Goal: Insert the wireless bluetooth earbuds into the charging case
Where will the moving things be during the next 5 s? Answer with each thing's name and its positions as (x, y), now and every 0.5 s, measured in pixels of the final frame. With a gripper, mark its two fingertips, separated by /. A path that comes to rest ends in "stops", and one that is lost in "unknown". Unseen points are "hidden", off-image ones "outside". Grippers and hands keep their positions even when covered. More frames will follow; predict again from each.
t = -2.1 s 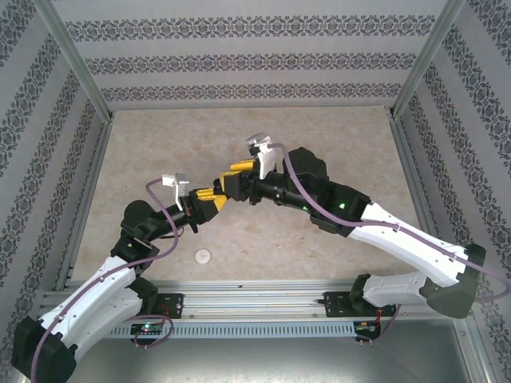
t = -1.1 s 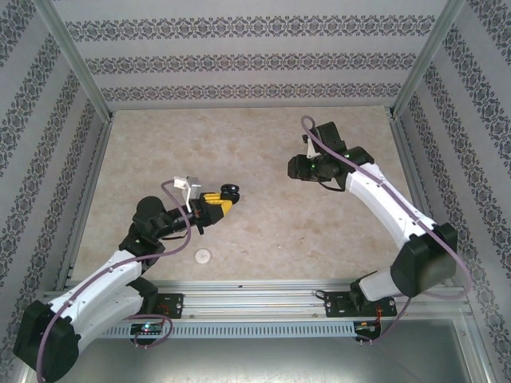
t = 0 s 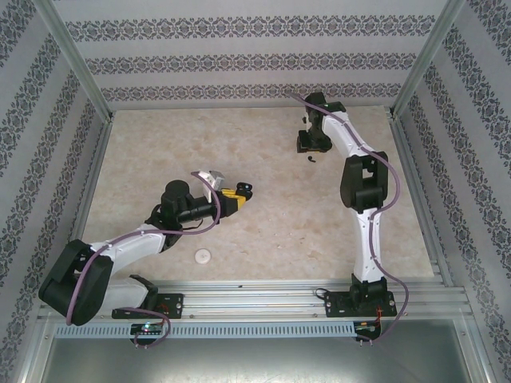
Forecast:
black round charging case: (244, 191) (244, 191) (244, 190) (241, 189) (237, 190) (235, 193) (232, 196) stops
black earbud: (311, 159) (311, 159) (311, 159) (308, 166) (302, 176) (293, 189) (285, 203) (279, 211) stops
robot's left gripper: (241, 196)/(243, 198) (241, 195)/(243, 198) (241, 195)/(243, 197) (239, 194)/(241, 197) (234, 196)/(236, 199) (231, 200)/(232, 203) (229, 203)/(231, 206) stops
robot's right gripper: (304, 151)/(315, 151) (305, 154)/(317, 153) (306, 160)/(314, 160) (307, 163)/(310, 163) (298, 181)/(300, 181) (280, 211)/(284, 212) (274, 212)/(283, 213) (274, 204)/(283, 205) (275, 208)/(283, 208) stops

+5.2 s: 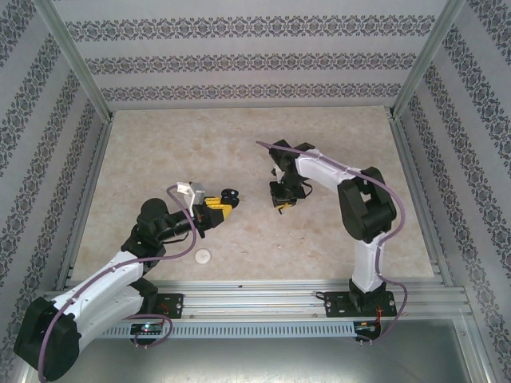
black round charging case: (230, 198) (231, 192) (231, 185) (230, 182) stops
black earbud: (280, 210) (276, 189) (257, 183) (242, 182) (236, 180) stops
robot's left gripper: (228, 203)/(229, 206) (229, 198)/(231, 201) (230, 191)/(231, 194) (229, 187)/(231, 190) stops
robot's right gripper: (279, 207)/(282, 207) (276, 183)/(279, 184) (257, 172)/(260, 172) (241, 178)/(244, 178) (237, 176)/(240, 176) (234, 176)/(237, 176) (234, 175)/(237, 175) (233, 173)/(236, 173) (234, 173)/(237, 173) (236, 177)/(238, 177) (235, 179)/(239, 179)

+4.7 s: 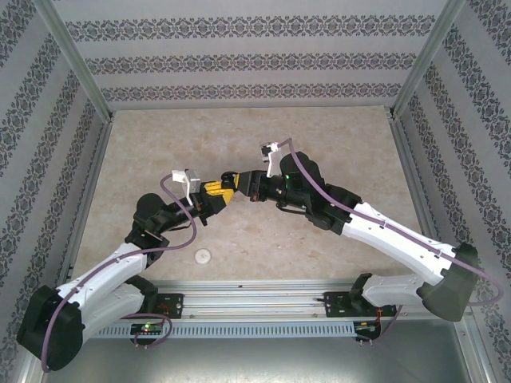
black round charging case: (230, 181) (230, 181) (230, 182) (235, 184) (236, 186) (237, 187) (229, 208) (227, 234) (234, 257) (237, 255) (235, 253)
robot's left gripper: (229, 187)/(231, 190) (229, 187)/(231, 190) (230, 187)/(231, 190) (233, 190)/(234, 193) (236, 189)/(237, 192) (236, 190)/(237, 192) (230, 201)/(231, 202) (221, 239)/(224, 240) (230, 264)/(233, 265) (233, 257)/(239, 259) (229, 250)/(238, 253)
robot's right gripper: (236, 179)/(239, 179) (234, 180)/(239, 180) (233, 182)/(243, 181) (261, 164)/(269, 166) (238, 179)/(241, 181) (249, 174)/(253, 175) (270, 180)/(277, 179) (261, 233)/(268, 233) (256, 241)/(264, 240) (260, 241)/(268, 240) (266, 232)/(275, 231)

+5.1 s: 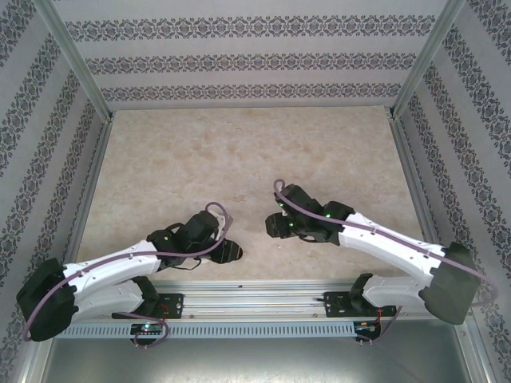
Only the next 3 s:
robot's left gripper: (228, 248)/(237, 251) (214, 204)/(232, 213) (176, 144)/(206, 156) (152, 151)/(180, 153) (156, 173)/(183, 176) (158, 182)/(184, 185) (156, 175)/(183, 177)
robot's right gripper: (270, 226)/(280, 224) (302, 194)/(324, 193) (337, 168)/(368, 173) (348, 175)/(377, 182) (342, 174)/(370, 179) (337, 173)/(364, 176) (337, 173)/(364, 176)

